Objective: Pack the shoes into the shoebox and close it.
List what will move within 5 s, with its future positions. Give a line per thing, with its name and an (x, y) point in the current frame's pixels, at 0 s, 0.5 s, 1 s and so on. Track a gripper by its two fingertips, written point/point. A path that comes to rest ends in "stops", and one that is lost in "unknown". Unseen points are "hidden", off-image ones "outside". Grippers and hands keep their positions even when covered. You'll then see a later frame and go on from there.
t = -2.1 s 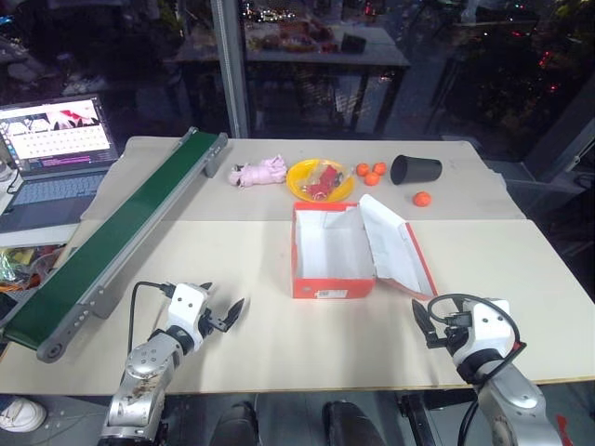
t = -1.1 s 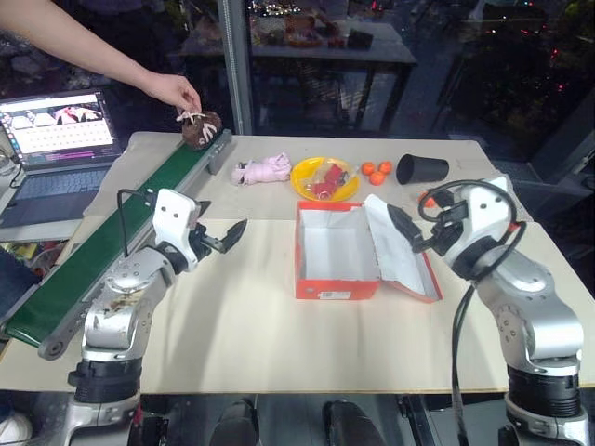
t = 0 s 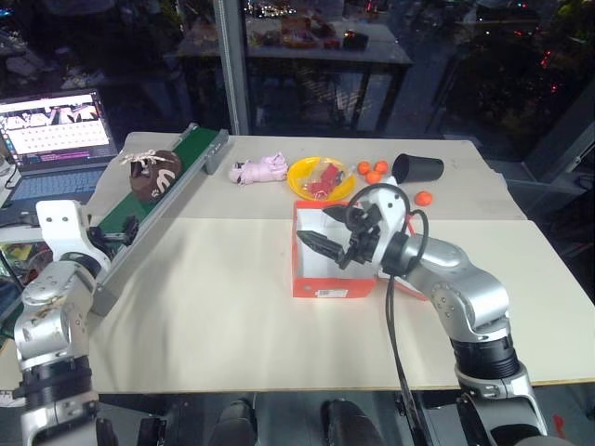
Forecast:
brown shoe with pale laces: (155, 176) (127, 202) (130, 211) (211, 169) (310, 116) (315, 119) (321, 122) (324, 125) (314, 138) (329, 150) (340, 173)
left gripper: (91, 215)/(134, 216) (93, 226)/(135, 232) (104, 227)/(137, 232) (180, 190)/(206, 197) (272, 142)/(295, 151) (277, 144)/(300, 153) (281, 146)/(305, 155) (282, 147)/(306, 156) (274, 154)/(296, 164) (283, 164)/(306, 175) (259, 175)/(287, 184)
right gripper: (297, 232)/(323, 210) (287, 235)/(311, 211) (291, 238)/(316, 214) (305, 198)/(323, 195) (323, 145)/(333, 170) (331, 143)/(340, 166) (338, 141)/(348, 162) (349, 139)/(358, 159) (363, 138)/(369, 155) (358, 130)/(364, 147) (365, 155)/(372, 160)

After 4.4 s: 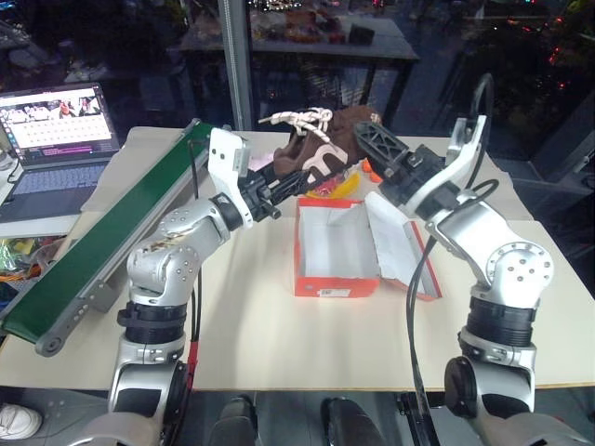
brown shoe with pale laces: (326, 145) (338, 168) (350, 191) (358, 239) (365, 262) (373, 262) stops
brown shoe with pale laces: hidden hidden hidden hidden hidden hidden (181, 99) (177, 131) (166, 160) (141, 185) (108, 215)
red shoebox with hinged lid: (360, 248) (360, 248) (360, 248) (363, 250) (377, 260) stops
left gripper: (287, 162)/(310, 173) (264, 172)/(291, 182) (241, 183)/(272, 192) (228, 199)/(261, 208) (227, 220)/(261, 226) (217, 216)/(253, 223) (196, 214)/(232, 222) (162, 228)/(200, 233) (132, 238)/(172, 241) (71, 190)/(115, 194) (82, 212)/(106, 229)
right gripper: (356, 125)/(363, 144) (364, 150)/(371, 158) (372, 175)/(379, 171) (374, 222)/(379, 212) (375, 241)/(376, 229) (344, 237)/(361, 222) (322, 218)/(347, 198) (297, 240)/(321, 219) (296, 254)/(319, 230) (300, 256)/(325, 232) (304, 256)/(329, 233)

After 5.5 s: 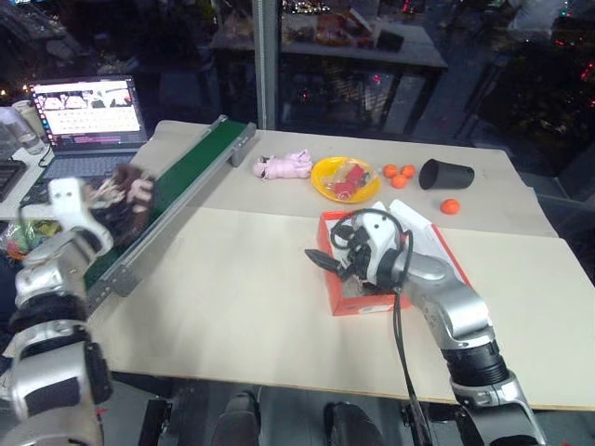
brown shoe with pale laces: (379, 265) (368, 260) (368, 260) (368, 260) (368, 260) (368, 260) (366, 260) (369, 261) stops
brown shoe with pale laces: (123, 203) (276, 131) (318, 149) (326, 153) (380, 177) (346, 248) (341, 259) (343, 265) stops
red shoebox with hinged lid: (390, 260) (377, 257) stops
left gripper: (105, 202)/(132, 209) (258, 137)/(277, 143) (299, 151)/(317, 159) (310, 151)/(330, 160) (222, 187)/(255, 194) (226, 197)/(258, 207) (218, 195)/(252, 206) (215, 197)/(250, 209) (224, 201)/(258, 213) (241, 205)/(272, 221) (271, 208)/(292, 233)
right gripper: (305, 251)/(330, 230) (324, 146)/(332, 164) (327, 140)/(335, 161) (340, 144)/(345, 155) (387, 164)/(395, 156) (348, 231)/(358, 225) (340, 246)/(349, 237) (335, 254)/(345, 245) (329, 249)/(346, 248) (346, 254)/(365, 265) (402, 290)/(418, 306)

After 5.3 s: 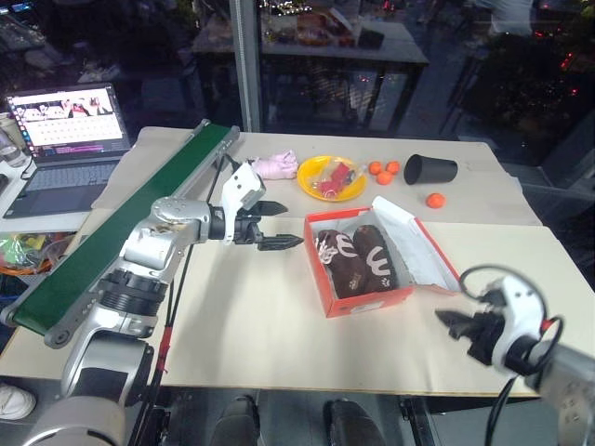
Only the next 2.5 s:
red shoebox with hinged lid: (377, 258) (377, 257) (379, 254) (367, 257) (355, 261) (352, 262)
left gripper: (288, 210)/(304, 240) (285, 207)/(299, 239) (283, 208)/(297, 240) (280, 211)/(295, 243) stops
right gripper: (436, 312)/(450, 331) (430, 303)/(437, 302) (421, 286)/(430, 278) (384, 277)/(393, 270) (348, 268)/(357, 263) (338, 255)/(350, 248)

